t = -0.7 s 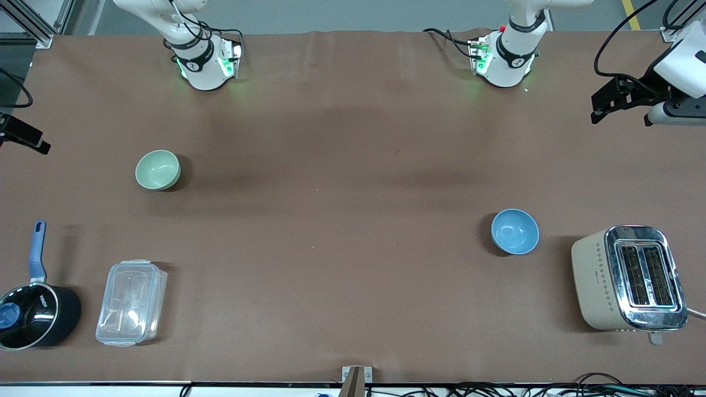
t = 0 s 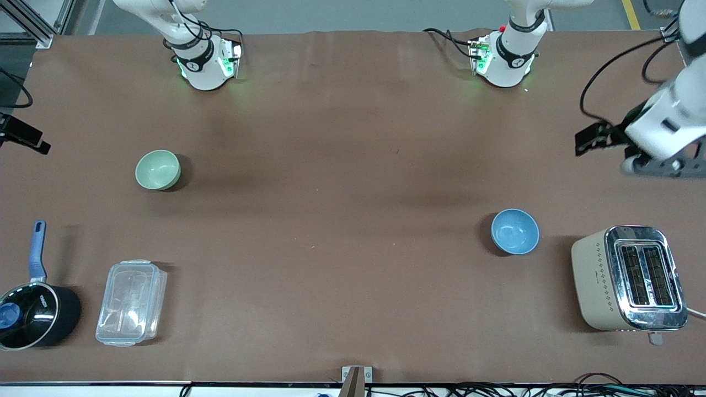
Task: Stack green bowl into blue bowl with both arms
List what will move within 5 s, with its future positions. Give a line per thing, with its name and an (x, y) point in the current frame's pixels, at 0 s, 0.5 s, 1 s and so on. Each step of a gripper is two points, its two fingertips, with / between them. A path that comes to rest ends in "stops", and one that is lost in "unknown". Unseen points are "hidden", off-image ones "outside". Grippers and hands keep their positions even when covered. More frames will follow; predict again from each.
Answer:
green bowl: (158, 170) (158, 170) (158, 170) (158, 170) (158, 170) (158, 170) (159, 170) (161, 172) (160, 177) (159, 182) (167, 190)
blue bowl: (515, 232) (515, 232) (515, 232) (514, 231) (469, 229) (424, 226) (363, 209) (307, 191) stops
robot's left gripper: (579, 152)/(624, 154) (542, 208)/(580, 209) (526, 225)/(558, 225) (522, 232)/(546, 231) (529, 233)/(532, 233) (447, 226)/(449, 225) (346, 198)/(348, 197) (326, 186)/(327, 186) (324, 205)/(342, 198) (404, 212)/(437, 195) (515, 176)/(556, 162)
robot's right gripper: (4, 144)/(47, 150) (10, 155)/(49, 160) (50, 179)/(82, 181) (95, 182)/(121, 185) (117, 182)/(140, 185) (125, 176)/(147, 179) (135, 173)/(148, 175) (141, 174)/(146, 175) (143, 175)/(144, 175) (139, 180)/(140, 180) (142, 184)/(144, 185)

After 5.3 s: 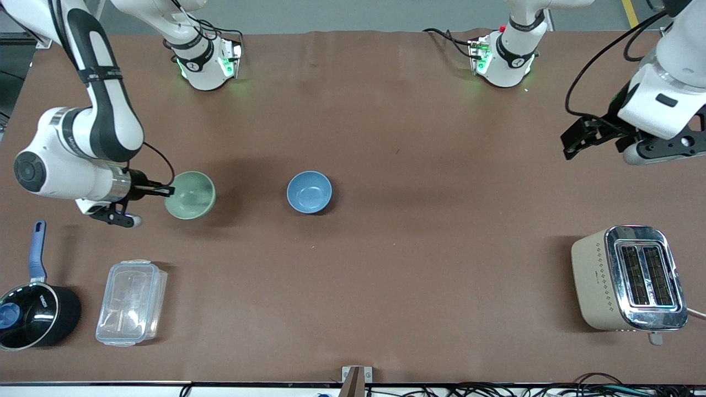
green bowl: (190, 195) (242, 195) (292, 192) (303, 192) (306, 191) stops
robot's left gripper: (568, 156)/(616, 148) (590, 133)/(640, 132) (588, 121)/(636, 120) (583, 120)/(631, 120) (582, 120)/(630, 121) (582, 120)/(630, 121) (582, 121)/(630, 121) (582, 120)/(630, 121) (583, 119)/(630, 120) stops
robot's right gripper: (170, 189)/(171, 190) (221, 192)/(222, 192) (276, 188)/(277, 188) (288, 185)/(289, 185) (290, 182)/(291, 183) (283, 181)/(295, 183) (248, 190)/(274, 196) (152, 191)/(183, 198) (87, 192)/(119, 198) (37, 182)/(76, 186) (11, 155)/(55, 157)

